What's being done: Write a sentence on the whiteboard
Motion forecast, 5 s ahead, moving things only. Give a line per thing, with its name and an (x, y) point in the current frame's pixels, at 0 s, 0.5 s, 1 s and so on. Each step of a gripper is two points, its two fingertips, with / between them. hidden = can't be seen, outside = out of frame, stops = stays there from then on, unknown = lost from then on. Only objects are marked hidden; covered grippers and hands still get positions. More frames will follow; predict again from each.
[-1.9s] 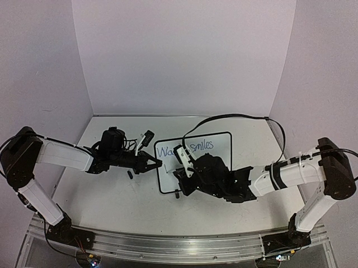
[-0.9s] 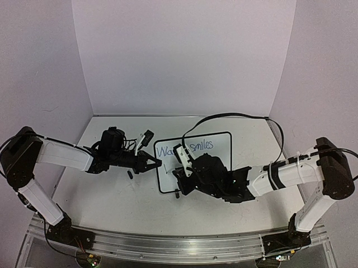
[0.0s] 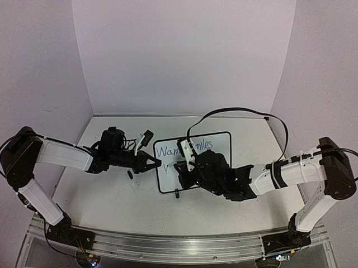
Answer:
white marker pen: (177, 164) (178, 165) (181, 168) (181, 166) (183, 164) (182, 166) (183, 165) (185, 164) (184, 165) (182, 166) (186, 166)
robot's right gripper: (176, 165)/(178, 164) (177, 166)/(179, 165) (179, 171)/(181, 170) (180, 168)/(182, 167) (182, 166)/(184, 166) (182, 168)/(183, 167) (184, 167)/(185, 166) (184, 165)/(186, 164) (182, 167)/(183, 167) (182, 169)/(183, 168) (186, 168)/(187, 168)

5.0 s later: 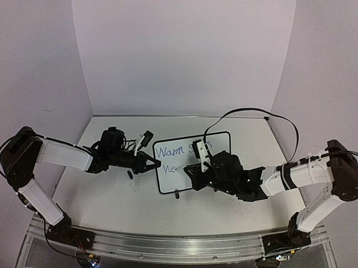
white marker pen: (186, 166) (189, 161) (190, 163) (190, 165) (188, 164) (188, 166) (188, 167) (189, 167) (190, 164) (191, 163) (193, 162)

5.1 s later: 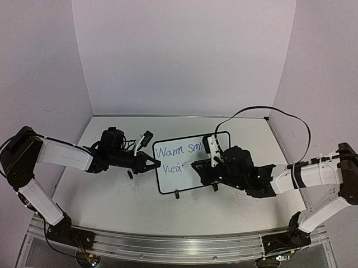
white marker pen: (194, 162) (193, 155) (193, 158) (194, 164) (194, 167) (204, 152) (216, 147) (216, 149) (207, 159) (204, 164) (204, 164)
robot's right gripper: (193, 164)/(195, 164) (192, 157)/(194, 157) (192, 158)/(194, 158) (193, 165)/(194, 165) (193, 169)/(195, 169) (204, 153)/(206, 152) (216, 148)/(218, 147) (215, 152)/(217, 151) (203, 162)/(205, 162) stops

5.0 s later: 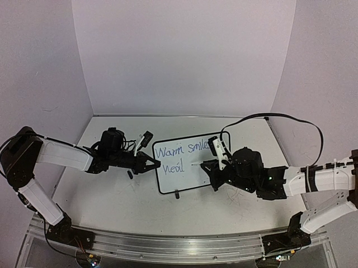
robot's right gripper: (202, 165)/(204, 164) (199, 159)/(201, 158) (199, 159)/(201, 159) (200, 168)/(202, 167) (200, 169)/(202, 168) (200, 165)/(202, 164) (204, 159)/(205, 158) (202, 166)/(204, 165) (205, 166)/(207, 165) (205, 165)/(207, 164) (210, 165)/(211, 164)

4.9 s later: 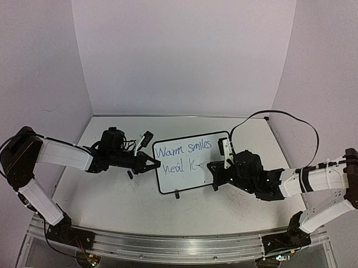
white marker pen: (209, 163) (210, 161) (208, 162) (208, 164) (211, 164) (215, 160) stops
robot's right gripper: (209, 165)/(210, 164) (210, 162)/(211, 162) (207, 163)/(209, 163) (208, 165)/(209, 165) (210, 166)/(211, 166) (216, 159)/(217, 159) (216, 159)/(217, 159) (216, 161)/(218, 160) (214, 162)/(216, 162) (211, 163)/(213, 162) (212, 165)/(214, 165)

